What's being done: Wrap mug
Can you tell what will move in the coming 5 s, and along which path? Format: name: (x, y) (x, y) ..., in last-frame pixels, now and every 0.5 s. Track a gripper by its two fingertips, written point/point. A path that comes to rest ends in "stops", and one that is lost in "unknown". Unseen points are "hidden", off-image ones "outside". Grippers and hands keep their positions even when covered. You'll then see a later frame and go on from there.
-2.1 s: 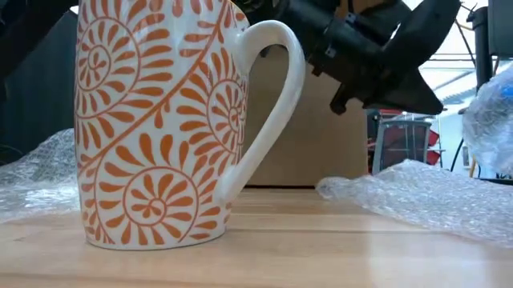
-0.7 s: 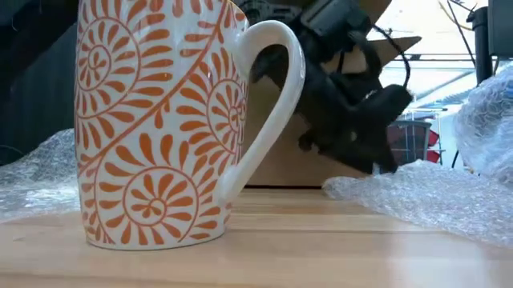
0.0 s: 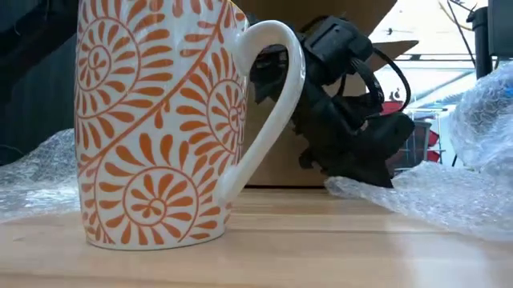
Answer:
clear bubble wrap sheet: (455, 173) (457, 172) (464, 143) (475, 128) (475, 129) (476, 127) (471, 128) (467, 131) (464, 134) (461, 138) (456, 148)
black robot gripper: (392, 187)/(387, 185) (388, 170)/(382, 168) (461, 69)/(456, 69) (505, 23)/(500, 23) (506, 24)/(501, 24) (508, 18)/(504, 19) (496, 24)/(491, 25) (489, 27)/(484, 28) (484, 30)/(479, 30) (479, 32)/(475, 32) (494, 57)/(489, 56)

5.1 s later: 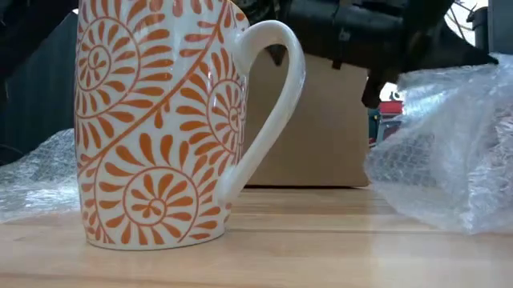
clear bubble wrap sheet: (455, 150) (455, 152) (455, 152) (453, 149) (451, 147) (449, 144) (454, 139) (458, 134) stops
black robot gripper: (497, 62)/(492, 61) (507, 60)/(503, 59) (510, 59)/(505, 58) (510, 59)/(503, 57) (510, 59)/(501, 56) (510, 58)/(499, 54) (498, 63)/(485, 61) (485, 69)/(472, 67) (473, 74)/(459, 74) (489, 47)/(477, 47) (505, 20)/(495, 20)

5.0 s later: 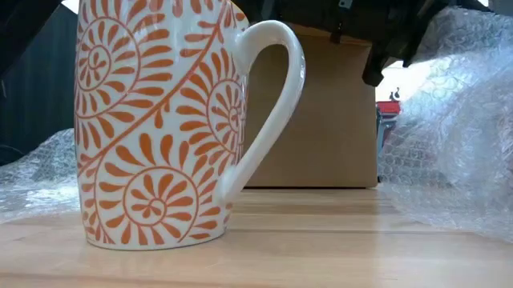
clear bubble wrap sheet: (460, 132) (455, 136) (455, 136) (457, 134) (458, 134) (457, 136) (459, 138) (459, 138) (458, 140) (458, 145) (460, 157)
black robot gripper: (505, 20)/(495, 20) (510, 37)/(500, 35) (511, 37)/(503, 35) (511, 36)/(503, 34) (508, 25)/(497, 23) (501, 8)/(487, 6) (442, 69)/(425, 66) (420, 130)/(406, 121) (468, 87)/(448, 81) (507, 53)/(483, 50) outside

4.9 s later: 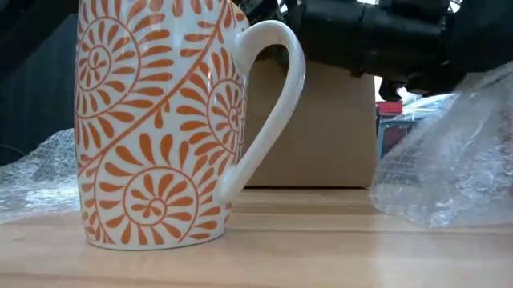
clear bubble wrap sheet: (460, 157) (460, 157) (467, 158) (475, 160) (475, 160) (477, 162) (472, 156) (465, 154) stops

